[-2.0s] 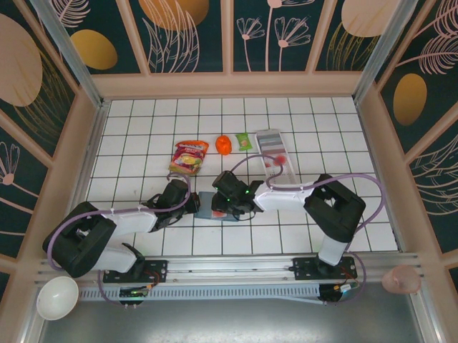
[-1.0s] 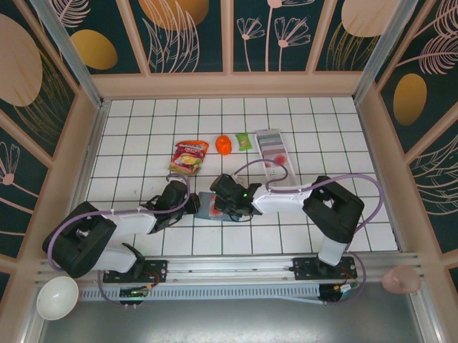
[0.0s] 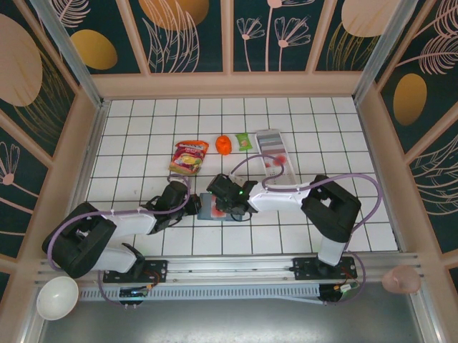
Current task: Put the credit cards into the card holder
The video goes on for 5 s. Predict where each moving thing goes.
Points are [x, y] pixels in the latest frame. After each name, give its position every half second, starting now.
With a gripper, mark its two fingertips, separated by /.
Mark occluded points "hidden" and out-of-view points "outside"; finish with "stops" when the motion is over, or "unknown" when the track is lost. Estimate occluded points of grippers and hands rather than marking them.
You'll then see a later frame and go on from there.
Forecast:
white card with red circle: [218, 206] [216, 206] [213, 207] [212, 207] [209, 207] [209, 207] [208, 209] [205, 212] stops
robot's left gripper: [199, 202]/[199, 202] [199, 202]/[199, 202] [199, 202]/[199, 202] [199, 202]/[199, 202] [199, 203]/[199, 203] [198, 203]/[199, 203] [198, 203]/[198, 203] [192, 207]/[192, 206] [186, 206]/[193, 204] [191, 210]/[194, 210] [193, 212]/[195, 212]
robot's right gripper: [222, 204]/[229, 206] [219, 204]/[226, 206] [215, 205]/[222, 206] [215, 204]/[221, 205] [213, 206]/[218, 206] [212, 206]/[218, 206] [217, 195]/[225, 196] [239, 177]/[246, 179] [216, 218]/[225, 219] [215, 215]/[224, 216] [218, 215]/[229, 217]

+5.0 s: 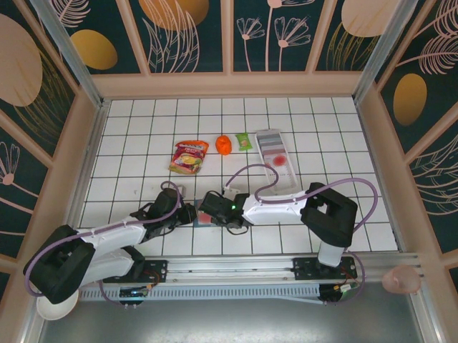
robot's right gripper: [218, 215]/[229, 217] [222, 215]/[233, 217] [216, 215]/[227, 217] [211, 212]/[222, 214] [217, 217]/[231, 218] [209, 215]/[223, 217] [207, 213]/[219, 216] [202, 209]/[212, 213] [196, 206]/[206, 210] [192, 185]/[202, 188] [219, 209]/[232, 211]

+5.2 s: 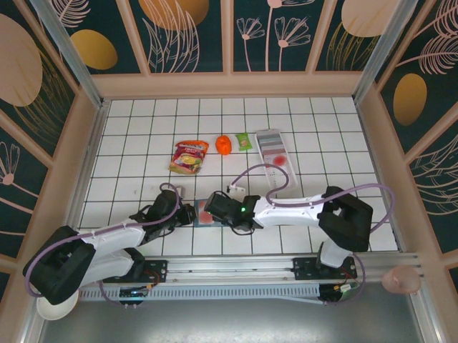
robot's left gripper: [194, 213]/[194, 212] [194, 213]/[194, 212] [193, 212]/[194, 212] [193, 212]/[194, 212] [188, 198]/[189, 197] [184, 186]/[185, 186] [188, 188]/[188, 188] [185, 186]/[186, 186] [167, 178]/[167, 178] [171, 184]/[179, 182] [187, 208]/[195, 205]
robot's right gripper: [220, 212]/[232, 215] [215, 215]/[229, 217] [204, 210]/[216, 214] [203, 207]/[213, 213] [204, 206]/[213, 214] [202, 205]/[210, 211] [199, 208]/[205, 212] [189, 207]/[196, 211] [173, 207]/[181, 209] [201, 188]/[210, 187] [246, 170]/[250, 157]

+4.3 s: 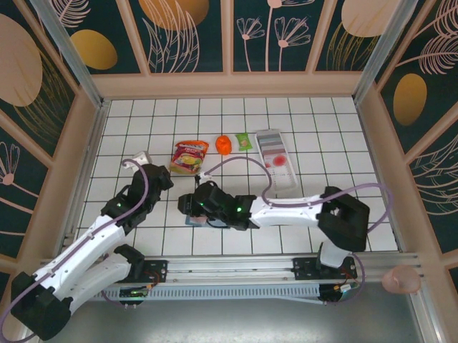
blue card holder: [209, 214] [212, 214] [215, 214] [221, 217] stops
white card with red circle: [198, 212] [201, 213] [204, 214] [210, 216] stops
white card with red circle: [276, 160] [276, 160] [276, 160] [276, 160] [276, 160] [276, 160] [276, 159] [275, 158] [275, 156] [274, 154] [267, 150]
robot's left gripper: [160, 171]/[162, 169] [183, 203]/[192, 201] [189, 208]/[196, 205] [199, 213]/[203, 212] stops
robot's right gripper: [181, 202]/[189, 202] [222, 184]/[229, 173] [280, 161]/[282, 145] [283, 167]/[281, 152] [277, 160]/[274, 147] [276, 160]/[273, 147] [274, 156]/[273, 148] [274, 154]/[274, 153] [275, 156]/[275, 155] [276, 161]/[276, 159] [275, 164]/[274, 162]

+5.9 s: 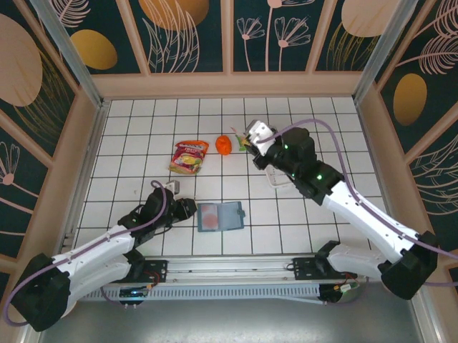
white card with red circle: [238, 135] [231, 166] [223, 196] [222, 209] [223, 209] [224, 209] [223, 212] [223, 214] [222, 216] stops
robot's left gripper: [191, 206]/[195, 205] [199, 208]/[200, 208] [200, 211]/[200, 211] [199, 216]/[200, 215] stops
robot's right gripper: [245, 139]/[246, 139] [224, 198]/[225, 198] [219, 208]/[220, 208] [224, 207]/[224, 207] [227, 208]/[227, 208] [226, 208]/[226, 209] [225, 210]/[225, 210] [225, 213]/[225, 213] [224, 215]/[225, 215] [223, 216]/[224, 216] [223, 217]/[227, 218]

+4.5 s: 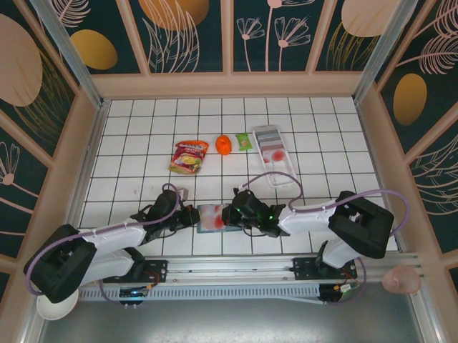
white card with red circle: [221, 217] [220, 217] [218, 217] [216, 217] [216, 217] [216, 217] [216, 217] [216, 217] [215, 217] [214, 217] [212, 218]
robot's right gripper: [223, 216]/[224, 216] [223, 217]/[227, 218] [220, 218]/[224, 219] [215, 217]/[225, 217] [217, 217]/[224, 217] [218, 217]/[225, 217] [217, 217]/[226, 217] [210, 219]/[219, 219] [216, 215]/[224, 214] [217, 218]/[226, 217] [211, 218]/[220, 217]

